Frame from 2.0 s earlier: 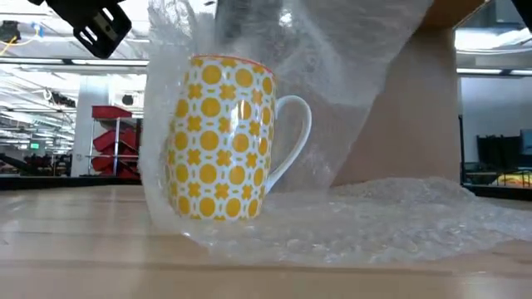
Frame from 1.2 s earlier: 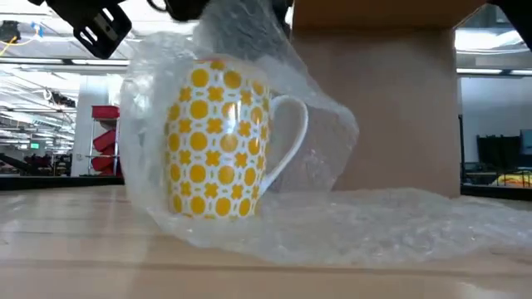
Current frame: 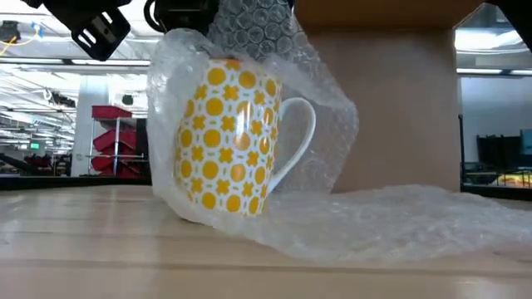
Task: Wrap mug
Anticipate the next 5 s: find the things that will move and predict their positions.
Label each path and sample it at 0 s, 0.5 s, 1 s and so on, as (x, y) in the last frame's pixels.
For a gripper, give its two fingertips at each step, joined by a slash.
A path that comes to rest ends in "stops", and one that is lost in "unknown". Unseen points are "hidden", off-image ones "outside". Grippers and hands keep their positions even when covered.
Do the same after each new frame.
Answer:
yellow patterned mug: (233, 137) (205, 133) (190, 131) (193, 131) (201, 132) (209, 134) (178, 130) (146, 126) (145, 128) (141, 126) (136, 124)
bubble wrap sheet: (295, 158) (264, 166) (242, 168) (240, 169) (260, 166) (280, 163) (247, 169) (209, 175) (209, 176) (212, 178) (216, 180)
left gripper: (101, 60)/(125, 35) (91, 56)/(114, 31) (82, 43)/(103, 22) (74, 36)/(96, 14) (83, 48)/(107, 24) (91, 60)/(118, 33) outside outside outside outside outside
right gripper: (234, 71)/(257, 70) (216, 49)/(242, 49) (205, 44)/(232, 44) (210, 47)/(237, 48) (219, 48)/(246, 49) (229, 48)/(254, 50) (199, 44)/(228, 45) (178, 36)/(209, 36) (227, 12)/(254, 14) (214, 9)/(240, 12) (186, 13)/(212, 15)

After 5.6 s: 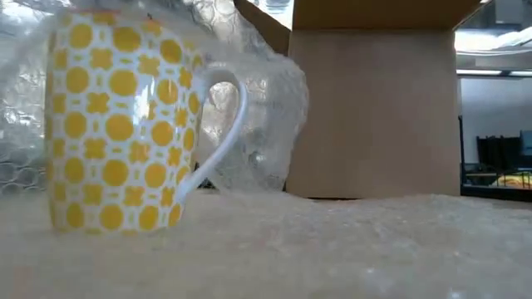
yellow patterned mug: (130, 122) (130, 122) (130, 122) (130, 122) (130, 122) (130, 122) (131, 123) (132, 123) (140, 126) (146, 128) (148, 130)
bubble wrap sheet: (220, 183) (220, 183) (220, 183) (222, 181) (214, 137) (162, 118) (146, 116) (141, 116) (135, 117) (140, 124) (155, 132)
right gripper: (151, 17)/(178, 18) (416, 51)/(455, 49) (517, 92)/(530, 83) (501, 115)/(511, 116) (472, 74)/(483, 81) outside outside outside outside outside outside

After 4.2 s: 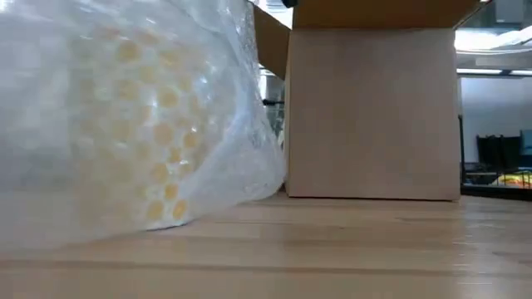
yellow patterned mug: (145, 127) (147, 129) (148, 131) (149, 131) (149, 131) (148, 131) (148, 131) (165, 129) (180, 129) (187, 133) (192, 135)
bubble wrap sheet: (131, 119) (146, 127) (161, 135) (185, 139) (196, 141) (178, 141) (133, 126) (140, 125) (148, 117) (154, 125) (160, 132)
left gripper: outside outside outside outside (49, 90)/(78, 63) (67, 96)/(93, 69) (75, 95)/(101, 71) (85, 79)/(110, 59) (102, 36)/(126, 20) (122, 47)/(142, 30) (135, 71)/(154, 52)
right gripper: outside outside outside outside (273, 73)/(290, 84) (220, 52)/(238, 63) (204, 48)/(222, 57) (208, 57)/(228, 66) (209, 54)/(230, 64) (205, 55)/(226, 64) (199, 55)/(220, 63)

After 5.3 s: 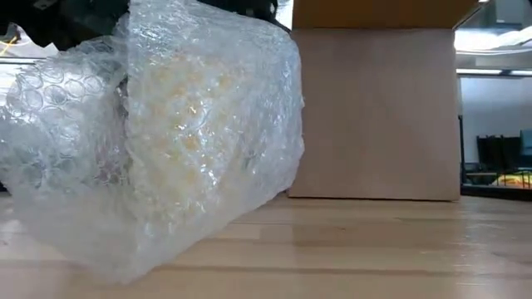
yellow patterned mug: (193, 135) (190, 135) (201, 137) (199, 137) (198, 137) (199, 138) (194, 140) (199, 140) (204, 140) stops
bubble wrap sheet: (160, 133) (156, 135) (173, 132) (172, 136) (173, 141) stops
left gripper: (137, 73)/(156, 54) (133, 73)/(154, 53) (109, 69)/(134, 49) (128, 72)/(154, 48) (139, 81)/(169, 54) (127, 91)/(160, 63) (116, 91)/(150, 64) (96, 90)/(129, 63) (78, 89)/(112, 62) (57, 99)/(93, 75) (61, 90)/(98, 63)
right gripper: (193, 55)/(214, 61) (194, 61)/(219, 64) (221, 78)/(243, 81) (220, 77)/(244, 79) (208, 59)/(246, 61) (196, 47)/(244, 50) (196, 67)/(233, 70) (190, 59)/(241, 56) (190, 62)/(238, 57) (183, 71)/(219, 74) (186, 36)/(239, 34)

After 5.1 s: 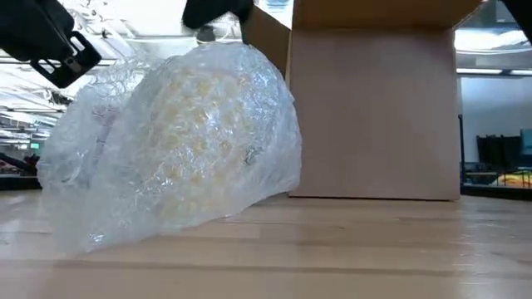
yellow patterned mug: (204, 140) (202, 140) (190, 140) (167, 140) (126, 135) (85, 130) (66, 130) (60, 131) (73, 133) (101, 135) (124, 135)
bubble wrap sheet: (173, 145) (172, 145) (164, 148) (158, 145) (141, 137) (123, 132) (122, 130) (124, 128) (132, 126) (132, 117) (125, 116)
left gripper: (63, 87)/(101, 59) (70, 91)/(102, 63) (77, 95)/(105, 68) (77, 63)/(104, 36) (72, 38)/(100, 13) (69, 36)/(98, 13) outside outside (12, 54)/(37, 33) (16, 60)/(42, 38) (22, 63)/(52, 38)
right gripper: (188, 27)/(244, 24) (212, 48)/(251, 52) (214, 76)/(239, 87) (171, 79)/(193, 86) (125, 57)/(148, 64) (130, 41)/(151, 50) (194, 39)/(213, 41) (233, 48)/(251, 46) (234, 72)/(253, 72) (186, 58)/(208, 62) (151, 50)/(175, 55)

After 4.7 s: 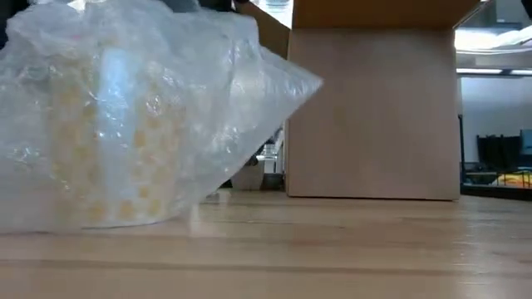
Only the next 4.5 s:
yellow patterned mug: (116, 135) (130, 135) (130, 135) (130, 135) (130, 135) (129, 135) (128, 135) (109, 136) stops
bubble wrap sheet: (129, 111) (123, 119) (123, 119) (124, 118) (125, 117) (124, 117) (122, 117) (97, 115) stops
left gripper: (18, 65)/(46, 42) (25, 62)/(56, 35) (52, 23)/(81, 10) (62, 48)/(100, 23) (54, 57)/(96, 27) (53, 57)/(94, 27) (52, 57)/(93, 27) (36, 43)/(70, 22) (48, 33)/(78, 14) (56, 27)/(85, 12)
right gripper: (154, 42)/(178, 49) (149, 55)/(173, 60) (149, 55)/(173, 60) (152, 51)/(178, 55) (198, 33)/(230, 49) (270, 25)/(301, 56) (239, 57)/(257, 66) (166, 52)/(184, 62) (147, 71)/(165, 83) (150, 71)/(169, 83)

